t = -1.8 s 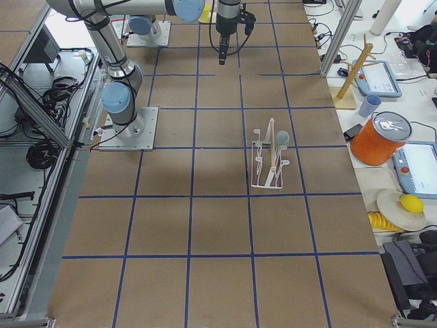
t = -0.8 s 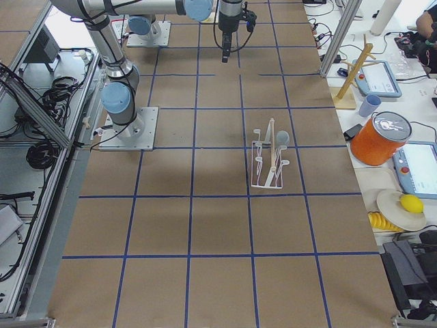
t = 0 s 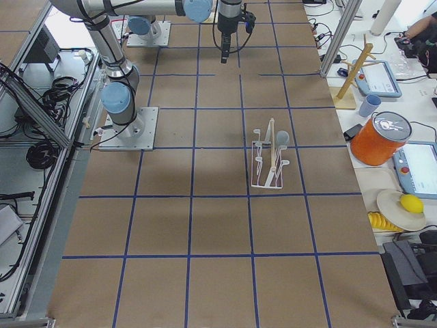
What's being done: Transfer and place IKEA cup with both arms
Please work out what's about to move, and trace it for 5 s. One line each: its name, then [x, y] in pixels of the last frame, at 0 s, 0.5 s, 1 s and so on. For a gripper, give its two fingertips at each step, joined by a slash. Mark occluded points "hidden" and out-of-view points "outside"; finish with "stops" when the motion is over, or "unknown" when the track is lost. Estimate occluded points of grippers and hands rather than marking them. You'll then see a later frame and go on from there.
robot's right gripper: [224, 49]/[224, 63] [225, 49]/[224, 63] [233, 50]/[232, 63] [259, 63]/[261, 78] [283, 85]/[288, 102] [287, 105]/[297, 122] [286, 121]/[297, 138] [285, 125]/[295, 142] [281, 128]/[291, 145] [278, 129]/[287, 146] [276, 130]/[285, 146]

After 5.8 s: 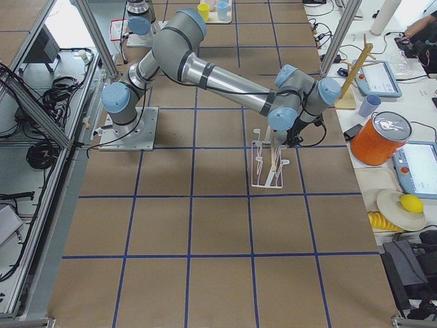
pale grey IKEA cup: [281, 137] [283, 132] [286, 127] [289, 122] hidden hidden hidden hidden hidden hidden hidden
robot's right gripper: [276, 132]/[283, 145] [278, 130]/[285, 143] [285, 125]/[293, 138] [284, 103]/[293, 116] [276, 44]/[280, 60] [263, 4]/[260, 21] outside/[244, 4] outside outside outside outside

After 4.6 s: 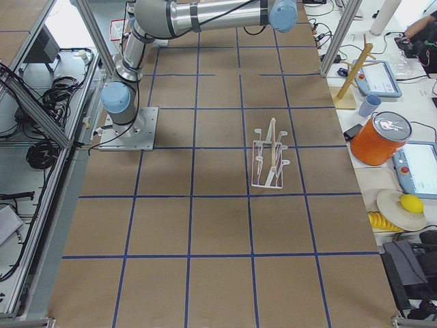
robot's right gripper: outside outside outside outside outside outside outside outside outside outside/[239, 2] outside/[241, 16]

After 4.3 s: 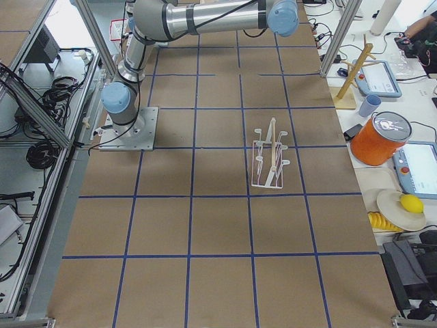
robot's right gripper: outside outside/[239, 9] [255, 16]/[245, 35] [259, 44]/[253, 60] [268, 53]/[264, 65] [272, 58]/[268, 70] [252, 53]/[247, 64] [230, 50]/[225, 62] [228, 49]/[225, 62] [231, 46]/[228, 60] [230, 46]/[228, 61]

